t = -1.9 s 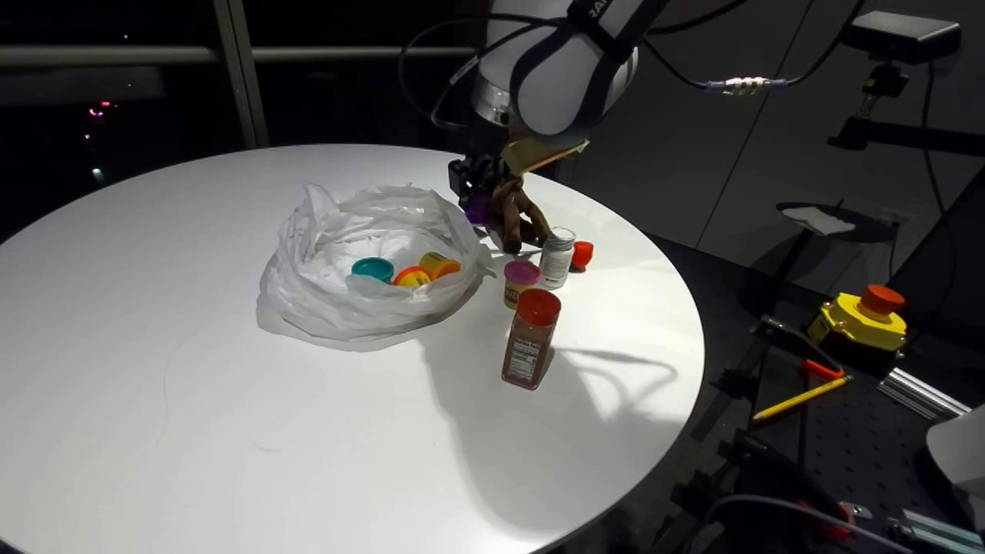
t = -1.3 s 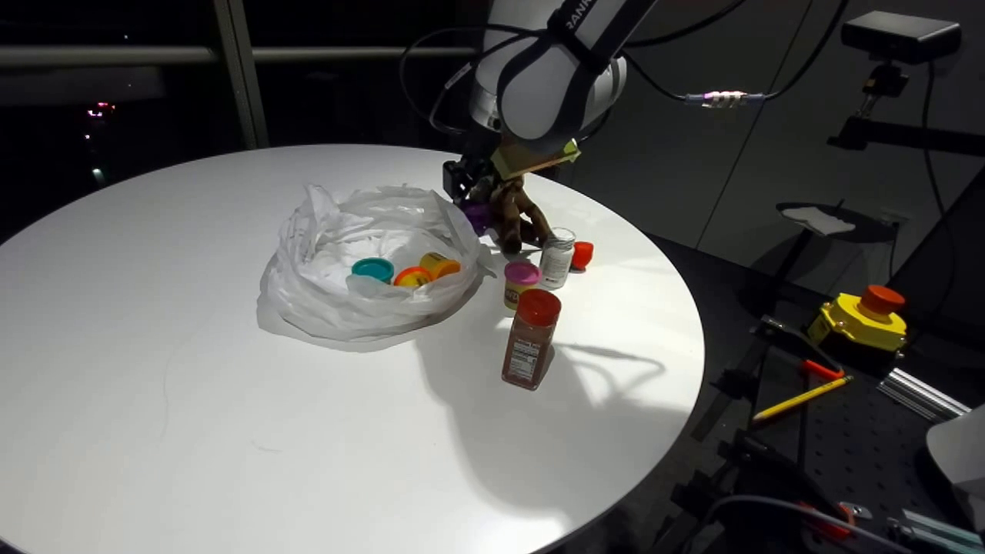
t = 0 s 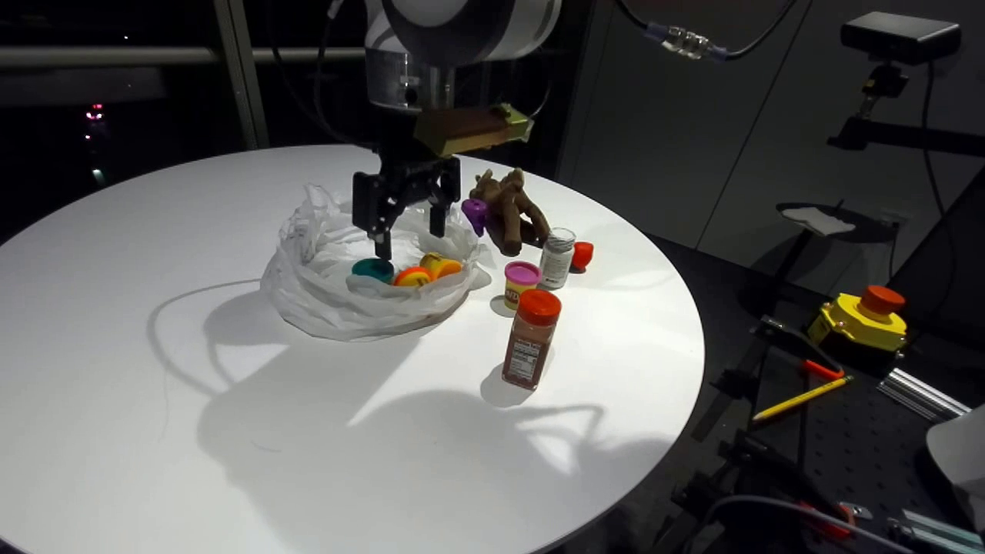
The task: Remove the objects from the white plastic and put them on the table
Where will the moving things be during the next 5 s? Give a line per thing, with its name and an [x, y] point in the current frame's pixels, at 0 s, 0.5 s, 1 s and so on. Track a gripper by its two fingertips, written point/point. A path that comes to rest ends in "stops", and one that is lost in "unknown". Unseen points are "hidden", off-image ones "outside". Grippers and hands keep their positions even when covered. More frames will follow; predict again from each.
play-doh tub with teal lid: [372, 282] [372, 282] [372, 282] [371, 277] [370, 272] [354, 226] [399, 256] [439, 339] [443, 367] [436, 365] [434, 365]
gripper: [435, 233]/[386, 254] [415, 260]/[369, 288] [406, 265]/[363, 296] [386, 263]/[347, 297] [377, 272]/[360, 291] [350, 217]/[330, 233] [396, 232]/[376, 252] [450, 351]/[437, 378] [433, 348]/[417, 384] [397, 250]/[353, 296] [428, 217]/[383, 247]

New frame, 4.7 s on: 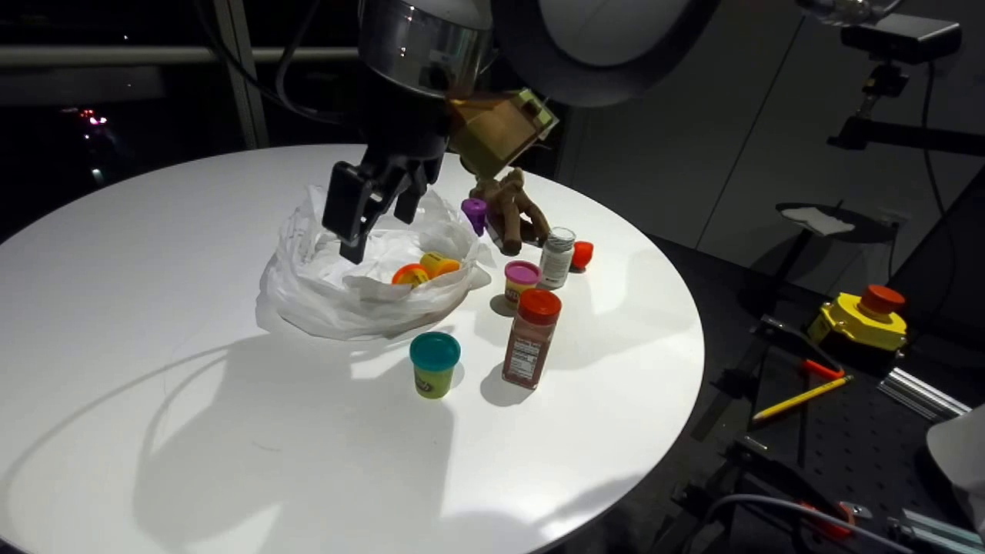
yellow tub with red-orange lid: [411, 282] [411, 282] [411, 282] [410, 282] [405, 282] [398, 284] [395, 286] [382, 274] [372, 235] [406, 254] [449, 313]
gripper: [399, 221]/[352, 258] [435, 226]/[390, 255] [440, 251]/[396, 281] [433, 266]/[397, 289] [423, 267]/[376, 298] [418, 275]/[373, 307] [413, 307]/[395, 321] [397, 290]/[380, 303] [377, 239]/[357, 252] [416, 246]/[396, 263] [465, 331]/[451, 355]

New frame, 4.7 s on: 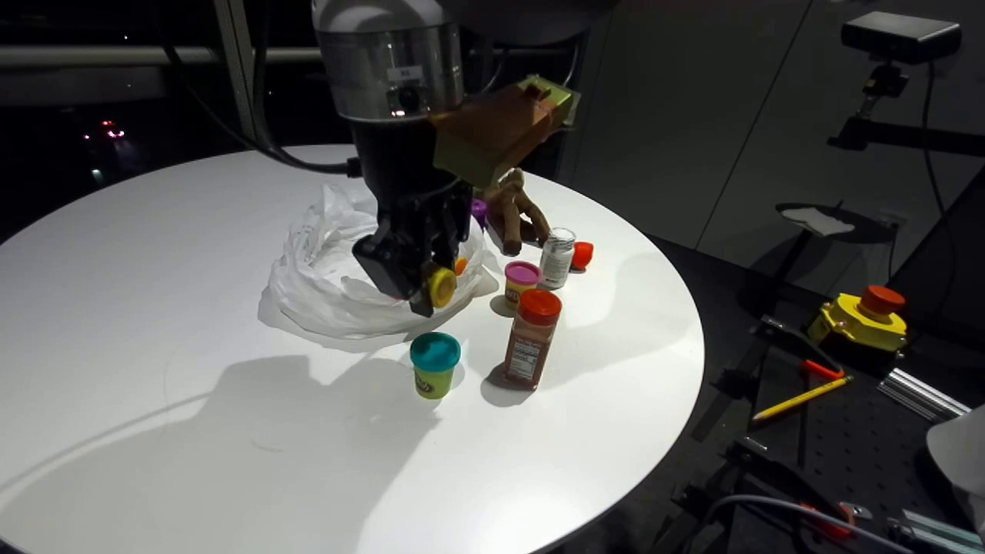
yellow tub with red-orange lid: [431, 283] [464, 340] [524, 385] [535, 416] [513, 415] [491, 401] stops
gripper: [442, 287]/[424, 307] [477, 353]/[465, 380] [544, 386]/[541, 418] [561, 417]/[563, 447] [526, 417]/[526, 446] [488, 364]/[481, 420] [462, 291]/[440, 349] [433, 205]/[394, 240] [436, 221]/[409, 255] [455, 235]/[438, 269] [448, 240]/[432, 275]

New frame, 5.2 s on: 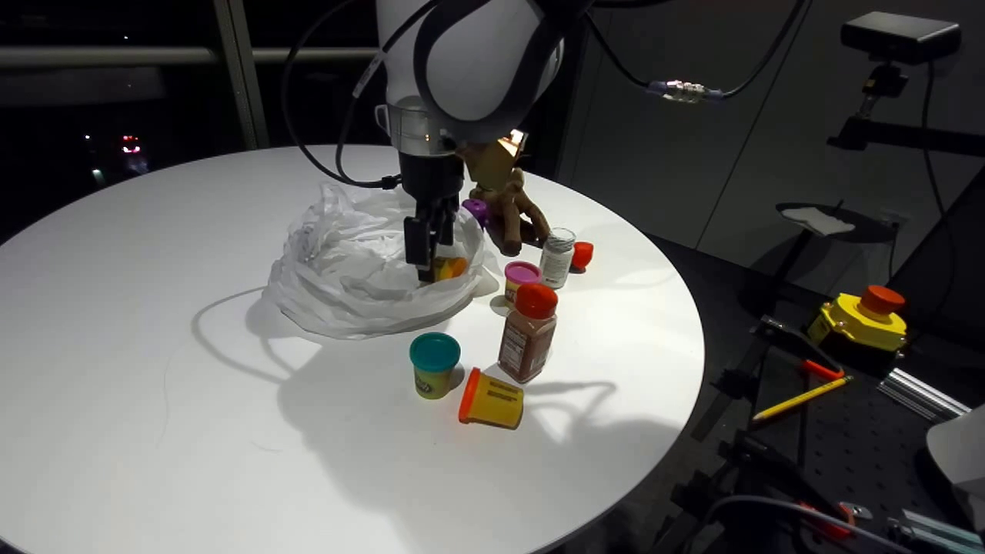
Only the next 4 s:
yellow tub with light orange lid: [443, 269] [442, 264] [445, 214] [510, 203] [615, 234] [654, 271] [649, 313] [621, 297] [615, 297]
gripper: [445, 244]/[428, 279] [445, 261]/[439, 276] [431, 212]/[423, 224] [500, 153]/[490, 163] [622, 207]/[614, 218] [641, 247]/[636, 259] [646, 306]/[641, 319] [617, 289]/[612, 301] [608, 255]/[592, 278]

